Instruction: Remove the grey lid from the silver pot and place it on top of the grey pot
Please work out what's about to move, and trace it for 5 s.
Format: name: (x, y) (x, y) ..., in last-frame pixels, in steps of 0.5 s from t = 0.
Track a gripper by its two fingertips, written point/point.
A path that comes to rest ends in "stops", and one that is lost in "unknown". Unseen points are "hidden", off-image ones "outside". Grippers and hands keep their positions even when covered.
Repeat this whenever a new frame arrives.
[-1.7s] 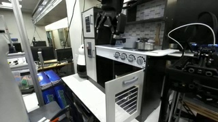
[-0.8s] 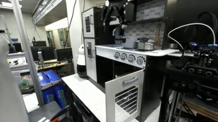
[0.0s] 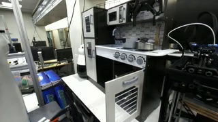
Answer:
black robot gripper: (134, 26)/(154, 25) (136, 27)/(156, 26) (138, 28)/(158, 26) (139, 29)/(158, 28) (140, 35)/(157, 34) (138, 36)/(154, 35) (137, 36)/(153, 36) (137, 37)/(152, 37) (137, 37)/(152, 37) (137, 37)/(152, 37) (138, 39)/(152, 39)

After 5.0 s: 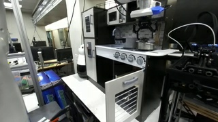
grey lid with black knob: (145, 40) (145, 40) (145, 40) (143, 37) (141, 33) (138, 30) (129, 31) (127, 33) (128, 35) (128, 36) (128, 32)
black robot gripper: (138, 39)/(152, 39) (139, 39)/(150, 39) (140, 40)/(148, 40) (138, 36)/(146, 36) (136, 32)/(143, 32) (133, 29)/(140, 29) (125, 29)/(131, 30) (123, 32)/(128, 32) (124, 34)/(129, 35) (123, 34)/(129, 35) (123, 30)/(129, 31)

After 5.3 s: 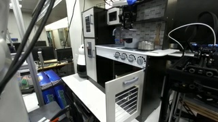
grey lid with black knob: (128, 29) (130, 31) (131, 33) (132, 35) (133, 35) (134, 34) (133, 34) (132, 35) stops
black robot gripper: (124, 28)/(130, 28) (126, 29)/(132, 29) (127, 31)/(134, 32) (128, 34)/(135, 34) (129, 34)/(136, 34) (130, 33)/(137, 33) (129, 33)/(136, 33) (127, 34)/(134, 34) (127, 34)/(133, 34) (126, 35)/(133, 35) (124, 35)/(134, 35)

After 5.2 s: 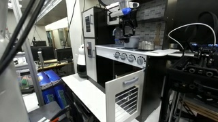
black robot gripper: (124, 35)/(134, 35) (122, 31)/(133, 31) (120, 30)/(130, 30) (118, 32)/(128, 32) (117, 34)/(128, 34) (118, 36)/(128, 37) (118, 39)/(129, 39) (119, 40)/(129, 40) (120, 40)/(129, 41) (121, 41)/(129, 41) (122, 41)/(128, 41)

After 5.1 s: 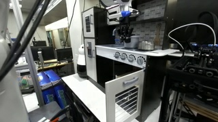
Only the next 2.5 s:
black robot gripper: (122, 41)/(127, 41) (120, 41)/(130, 41) (120, 39)/(130, 40) (117, 31)/(128, 31) (114, 23)/(125, 22) (110, 15)/(123, 14)

